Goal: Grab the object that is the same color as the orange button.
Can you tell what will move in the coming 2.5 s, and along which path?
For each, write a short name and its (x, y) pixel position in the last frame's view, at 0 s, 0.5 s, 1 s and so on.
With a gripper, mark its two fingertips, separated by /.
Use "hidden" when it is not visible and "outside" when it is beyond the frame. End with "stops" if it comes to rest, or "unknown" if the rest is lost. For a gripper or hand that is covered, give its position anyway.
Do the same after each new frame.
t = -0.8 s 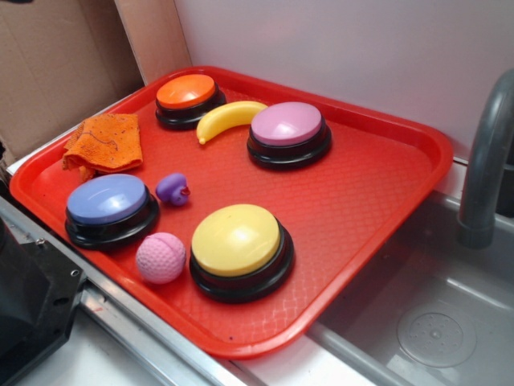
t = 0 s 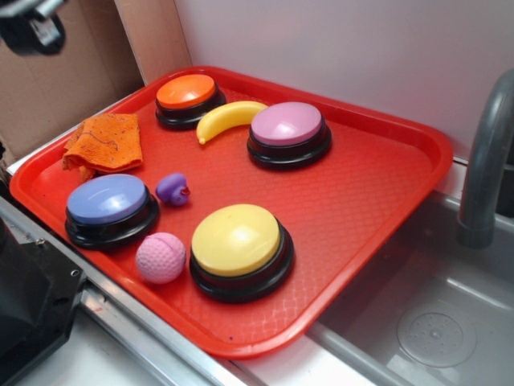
orange cloth: (104, 145) (104, 145) (104, 145) (97, 144) (85, 142) (75, 141)
robot's right gripper: outside/(46, 52) (19, 123)/(81, 116) (41, 154)/(98, 146) (64, 169)/(112, 160) (69, 172)/(100, 164) (49, 118)/(69, 118)

